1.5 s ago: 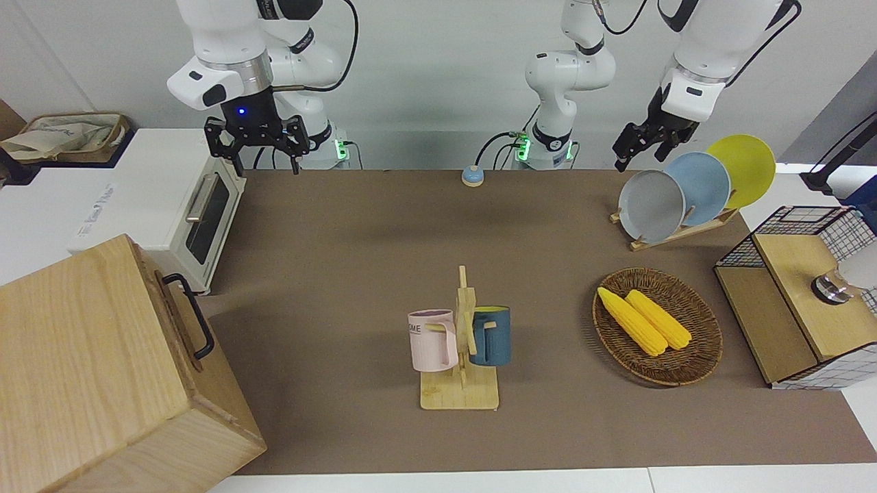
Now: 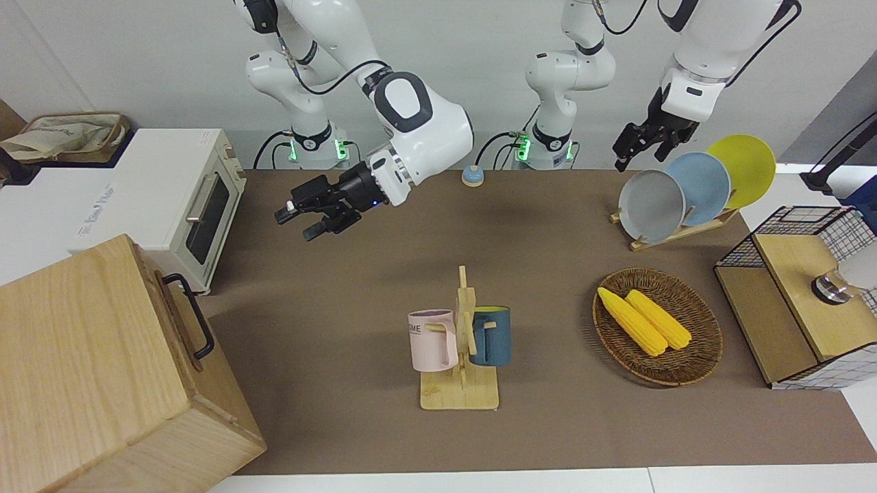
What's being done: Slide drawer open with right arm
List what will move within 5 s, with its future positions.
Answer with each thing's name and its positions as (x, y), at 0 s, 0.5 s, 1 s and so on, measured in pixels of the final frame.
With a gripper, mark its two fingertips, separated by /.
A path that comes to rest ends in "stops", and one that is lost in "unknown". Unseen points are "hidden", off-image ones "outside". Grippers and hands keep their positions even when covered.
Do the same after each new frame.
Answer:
wooden drawer with black handle: (104, 364) (104, 364) (104, 364) (104, 364) (104, 364) (104, 364) (106, 363) (120, 356) (152, 340) (186, 322) (221, 305)
small green box: hidden hidden hidden hidden hidden hidden hidden hidden (178, 316) (214, 297) (249, 278)
robot's right gripper: (279, 219)/(304, 235) (272, 243)/(293, 262) (231, 271)/(254, 293) (202, 288)/(228, 309) (186, 300)/(214, 320) (176, 312)/(198, 326) (180, 319)/(188, 324) (195, 314)/(201, 318) (233, 294)/(237, 298) (272, 272)/(276, 276) (303, 254)/(307, 258)

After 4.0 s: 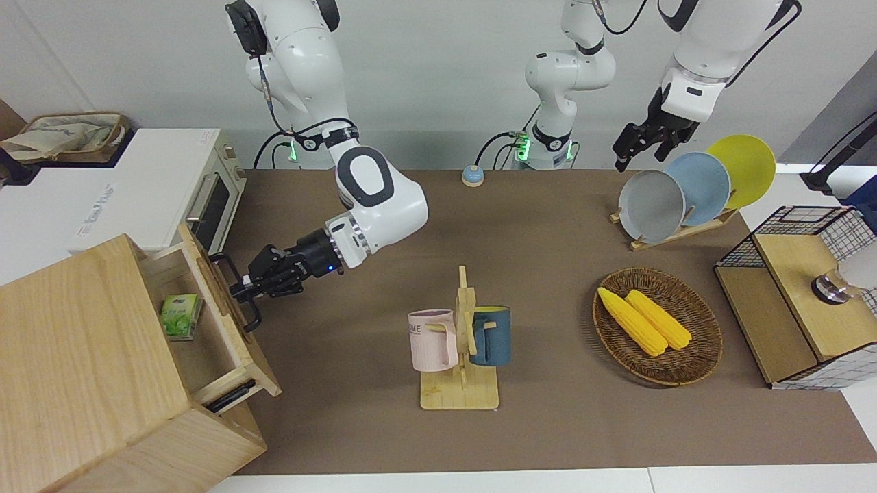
wooden drawer with black handle: (152, 340) (186, 322) (221, 305) (242, 294) stops
small green box: (178, 316) (214, 297) (249, 278) (273, 264) (279, 262) stops
robot's right gripper: (233, 294)/(237, 298) (272, 272)/(276, 276) (303, 254)/(307, 258) (328, 238)/(331, 243) (331, 236)/(334, 240) (329, 223)/(338, 236) (334, 208)/(349, 233) (358, 192)/(376, 213) (355, 178)/(388, 194) (318, 161)/(363, 167) (274, 156)/(322, 156)

